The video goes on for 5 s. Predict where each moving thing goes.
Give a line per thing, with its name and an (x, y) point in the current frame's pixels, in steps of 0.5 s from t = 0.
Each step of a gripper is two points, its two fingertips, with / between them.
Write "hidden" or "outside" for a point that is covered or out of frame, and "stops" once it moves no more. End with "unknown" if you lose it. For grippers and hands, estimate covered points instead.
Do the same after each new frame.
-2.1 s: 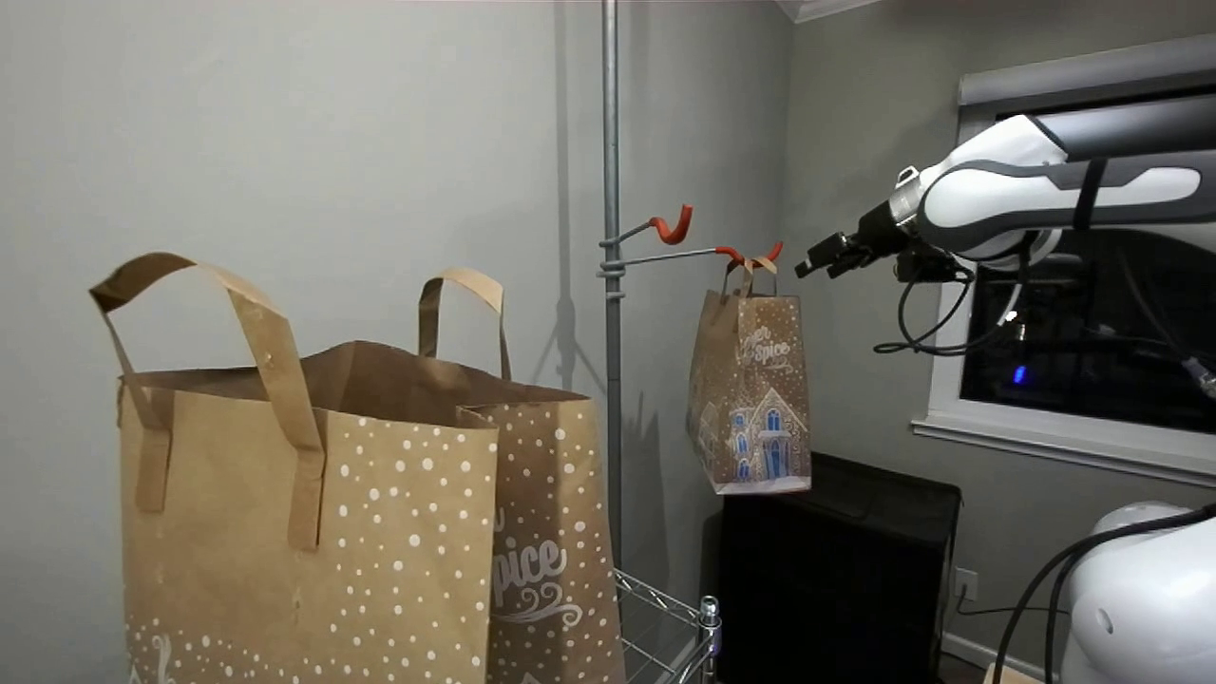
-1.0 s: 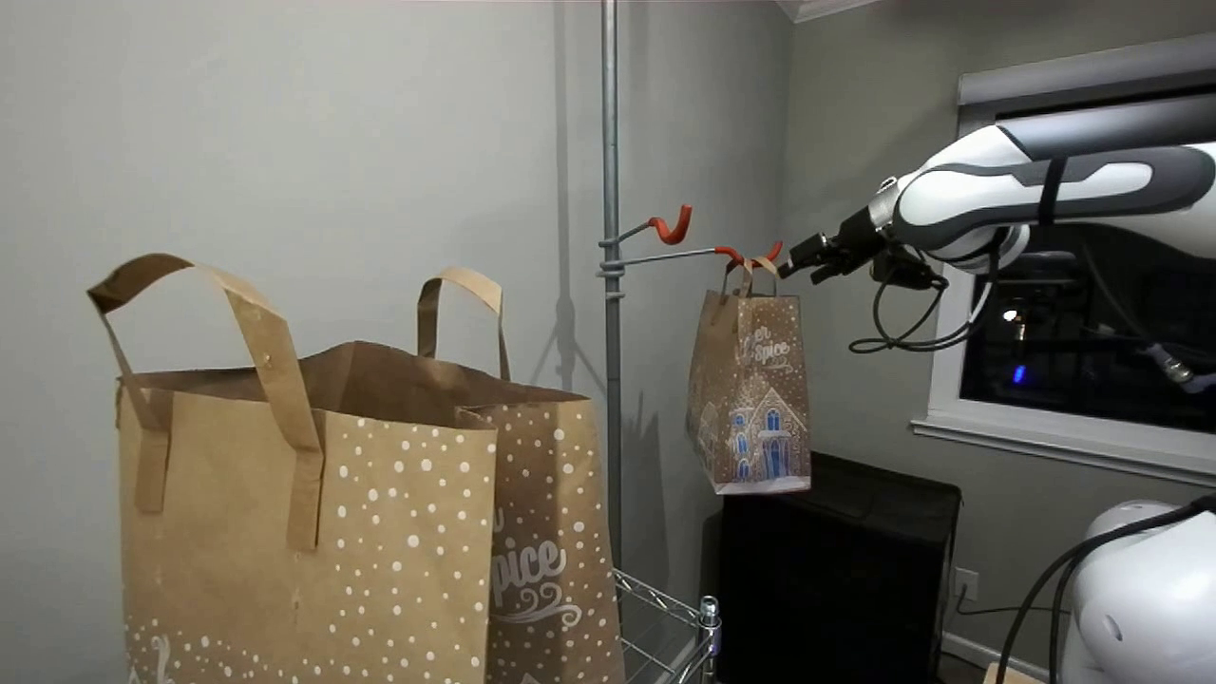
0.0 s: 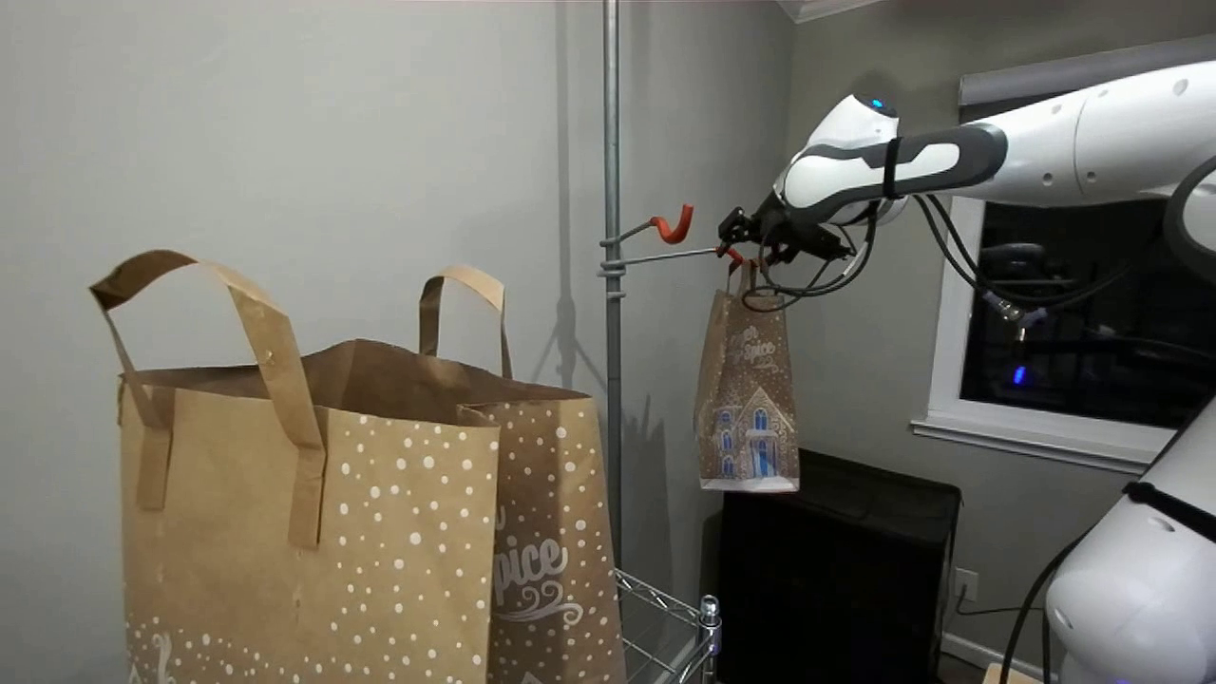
brown paper bag with house print: (749, 388) (743, 387) (737, 386) (733, 389) (741, 391) (748, 387) (750, 380) (758, 372) (775, 362) (791, 352) (784, 343)
gripper: (759, 269)/(721, 255) (749, 260)/(712, 247) (743, 269)/(726, 263) (750, 280)/(721, 272) (761, 279)/(726, 270) (753, 277)/(739, 274) (750, 272)/(747, 272) (757, 256)/(755, 255) (768, 241)/(765, 241) (776, 237)/(774, 237) (779, 229)/(777, 229)

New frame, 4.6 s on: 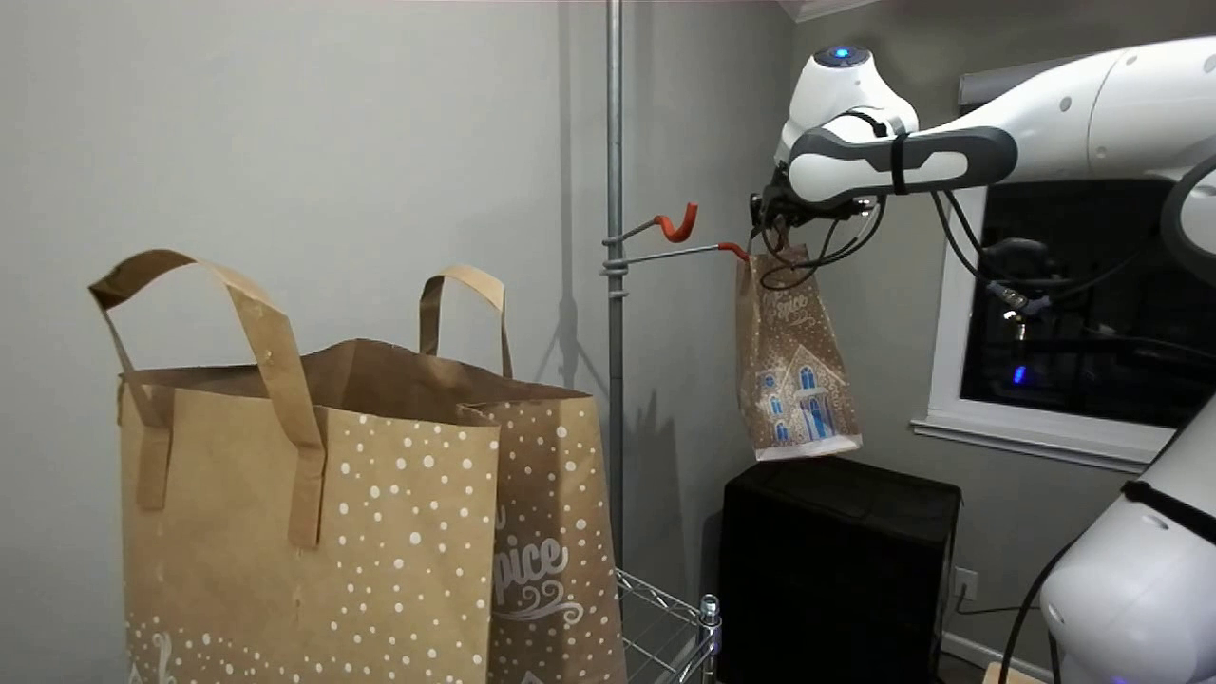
brown paper bag with house print: (794, 350) (781, 341) (778, 348) (777, 349) (785, 343) (790, 335) (789, 339) (785, 356) (780, 357) (832, 354) (837, 360)
gripper: (776, 236)/(774, 236) (780, 226)/(778, 226) (779, 233)/(776, 232) (773, 239)/(771, 238) (770, 230)/(768, 229) (782, 221)/(780, 221) (801, 223)/(798, 223) (801, 237)/(798, 237) (789, 247)/(786, 246) (846, 227)/(844, 226) (849, 239)/(847, 238)

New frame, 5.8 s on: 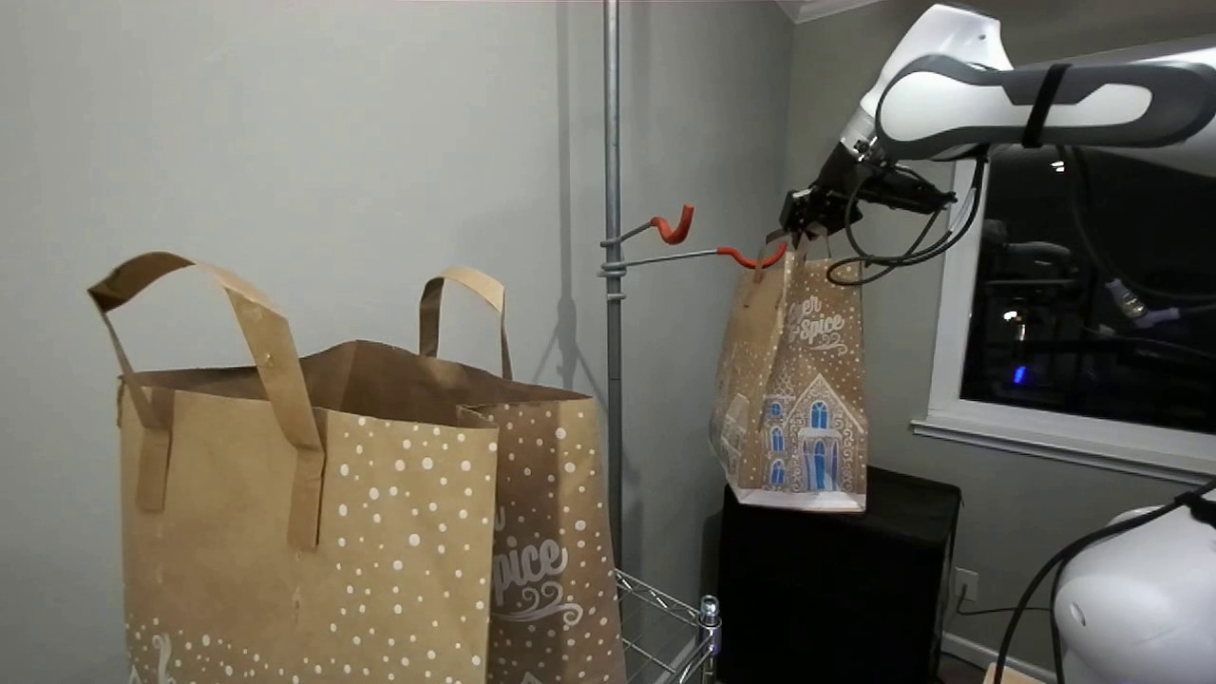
brown paper bag with house print: (794, 376) (777, 394) (721, 394) (774, 393) (750, 410) (707, 431) (678, 451) (645, 453) (593, 423) (550, 417) (528, 459)
gripper: (796, 249)/(794, 248) (750, 265)/(748, 265) (731, 264)/(729, 264) (742, 262)/(741, 262) (738, 266)/(737, 266) (678, 279)/(677, 279) (660, 273)/(659, 273) (620, 272)/(619, 272) (582, 229)/(581, 230) (524, 217)/(522, 217) (512, 216)/(491, 212)

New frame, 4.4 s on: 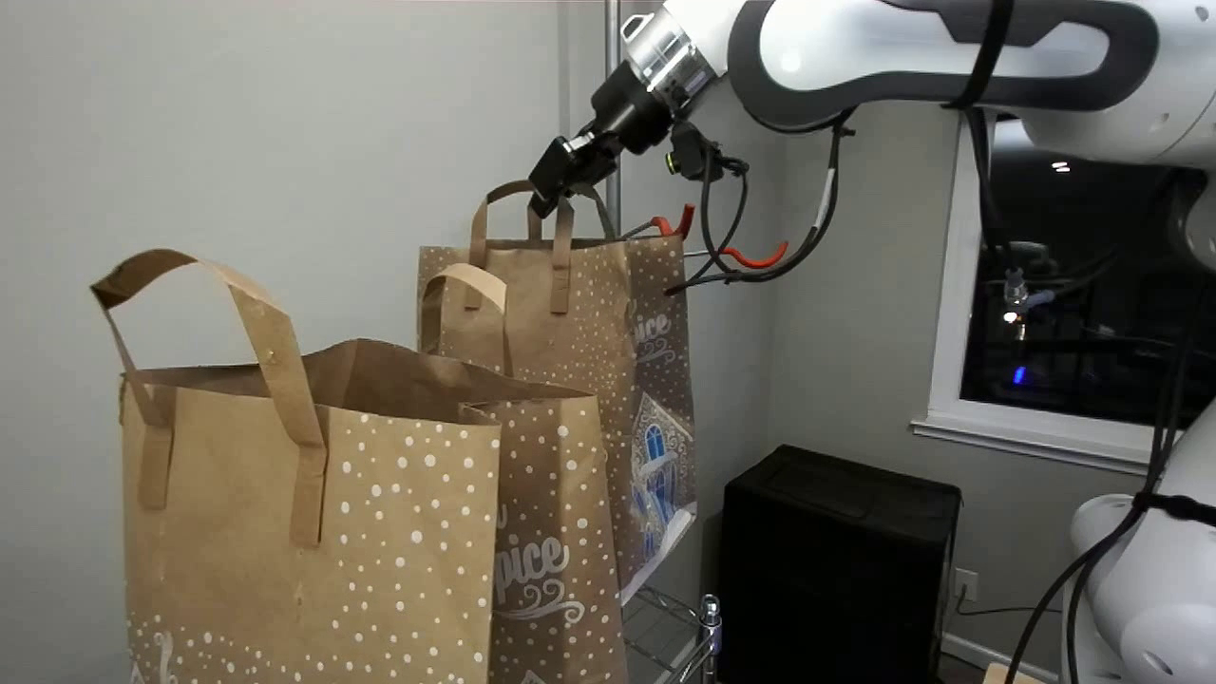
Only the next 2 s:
brown paper bag with house print: (559, 410) (522, 445) (547, 504) stops
gripper: (534, 213)/(532, 214) (512, 221)/(495, 219) (522, 197)/(482, 187) (540, 178)/(493, 163) (587, 159)/(546, 143)

